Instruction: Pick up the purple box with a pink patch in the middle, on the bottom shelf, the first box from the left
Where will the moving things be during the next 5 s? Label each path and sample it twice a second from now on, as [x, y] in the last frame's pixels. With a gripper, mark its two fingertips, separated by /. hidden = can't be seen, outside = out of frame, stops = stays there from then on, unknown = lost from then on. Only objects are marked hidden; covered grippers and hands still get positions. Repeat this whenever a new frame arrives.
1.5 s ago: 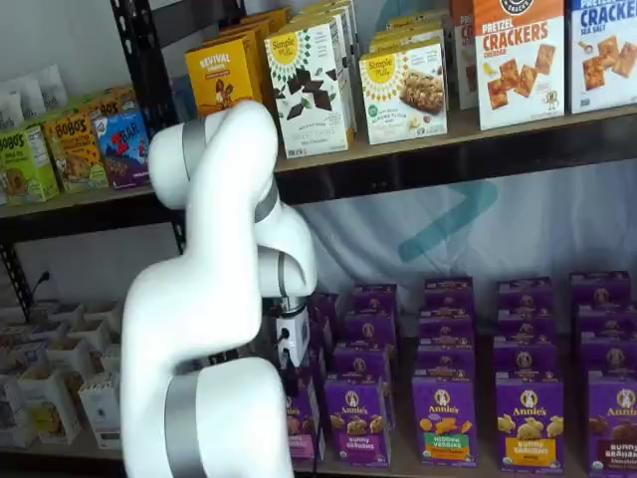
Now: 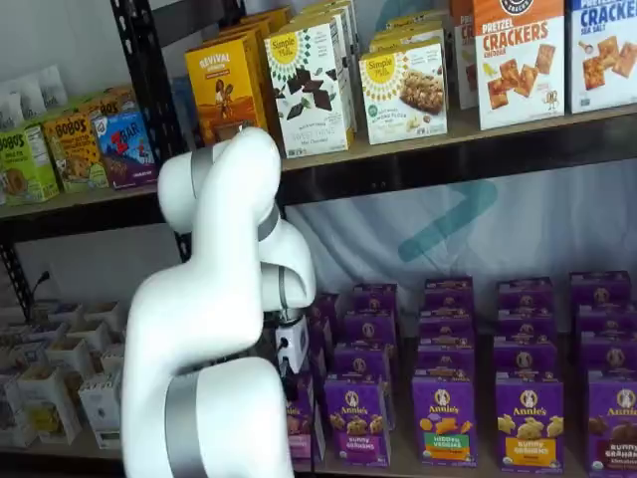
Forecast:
gripper: [293, 397]/[303, 368] [292, 407]/[302, 379] [293, 414]/[303, 384] [294, 415]/[302, 390] [295, 416]/[303, 393] [296, 415]/[302, 398] [297, 414]/[302, 400] [298, 413]/[302, 402] [297, 414]/[301, 404] [292, 411]/[295, 400] [292, 403]/[296, 393]

